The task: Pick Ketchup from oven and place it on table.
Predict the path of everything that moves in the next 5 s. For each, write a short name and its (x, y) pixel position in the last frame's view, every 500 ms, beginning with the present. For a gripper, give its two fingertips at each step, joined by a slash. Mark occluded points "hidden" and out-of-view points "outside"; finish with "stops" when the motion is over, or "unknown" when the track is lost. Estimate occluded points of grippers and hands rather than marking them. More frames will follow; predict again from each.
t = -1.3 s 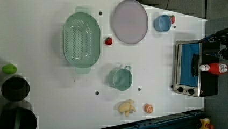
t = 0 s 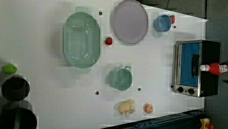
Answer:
red ketchup bottle: (217, 68) (217, 68) (216, 68) (216, 68) (216, 65) (213, 55) (189, 51) (156, 59) (151, 64) (148, 64) (148, 66)
black two-finger robot gripper: outside outside (218, 60)/(219, 75) (217, 60)/(217, 74) (219, 60)/(219, 71) (217, 48)/(218, 61) (194, 42)/(197, 55) (161, 48)/(165, 61) (154, 55)/(157, 67) (147, 58)/(154, 69) (163, 44)/(170, 57)

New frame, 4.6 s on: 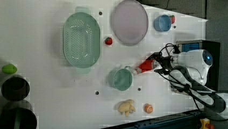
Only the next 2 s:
black two-finger robot gripper: (146, 59)/(154, 71) (165, 42)/(172, 56) (188, 34)/(195, 50) outside outside

